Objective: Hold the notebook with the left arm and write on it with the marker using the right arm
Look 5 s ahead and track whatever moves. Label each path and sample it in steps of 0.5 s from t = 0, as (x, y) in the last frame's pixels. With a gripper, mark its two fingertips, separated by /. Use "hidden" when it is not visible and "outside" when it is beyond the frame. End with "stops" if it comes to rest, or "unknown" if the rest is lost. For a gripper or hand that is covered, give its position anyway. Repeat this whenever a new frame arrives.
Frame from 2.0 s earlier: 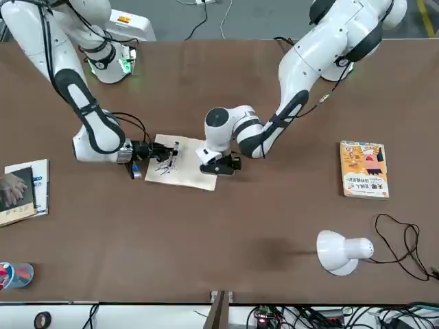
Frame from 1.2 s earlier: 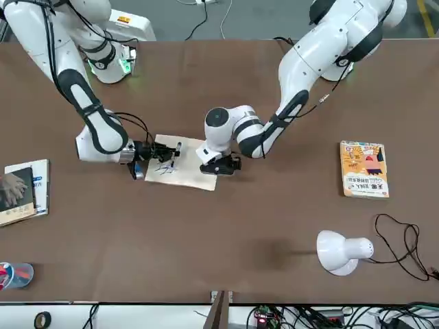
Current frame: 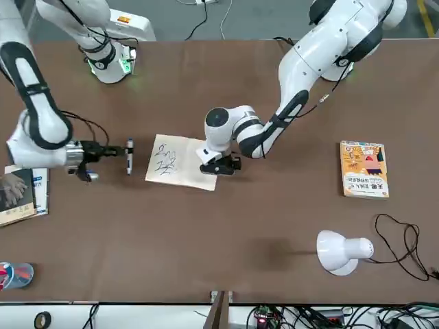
blue and white marker: (130, 156) (103, 162) (84, 170) (78, 179) (74, 186) (79, 188) (87, 189) stops
left gripper: (132, 149)/(130, 151) (106, 155)/(104, 157) (87, 162)/(85, 164) (81, 172)/(78, 174) (77, 178)/(74, 180) (78, 178)/(74, 180) (76, 177)/(71, 178) (70, 176)/(65, 176) (64, 175)/(60, 173) (52, 171)/(49, 167) (34, 160)/(32, 154)
right gripper: (204, 167)/(206, 160) (204, 167)/(206, 160) (204, 168)/(206, 161) (203, 168)/(206, 161) (206, 170)/(208, 163) (221, 175)/(223, 168) (245, 181)/(246, 174) (262, 181)/(260, 173) (279, 181)/(275, 173) (299, 179)/(294, 171) (321, 173)/(316, 164)

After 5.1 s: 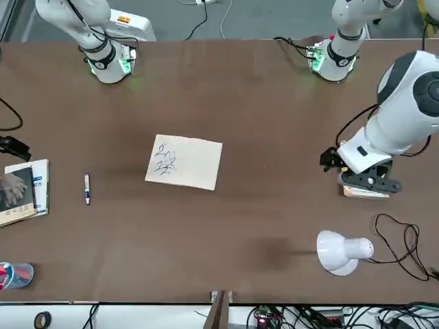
left gripper: (30, 158)/(28, 151) (10, 141)/(8, 132) outside outside outside (3, 131)/(0, 136) (2, 131)/(0, 136) (2, 131)/(0, 136) (3, 132)/(0, 129) (4, 133)/(0, 123) (4, 133)/(1, 123)
right gripper: (325, 171)/(320, 163) (333, 169)/(329, 162) (353, 164)/(349, 155) (370, 144)/(367, 135) (386, 121)/(384, 111) (400, 99)/(399, 88) (403, 92)/(402, 81) (410, 88)/(409, 77) (408, 89)/(408, 79) (406, 91)/(405, 81) (406, 93)/(405, 83)

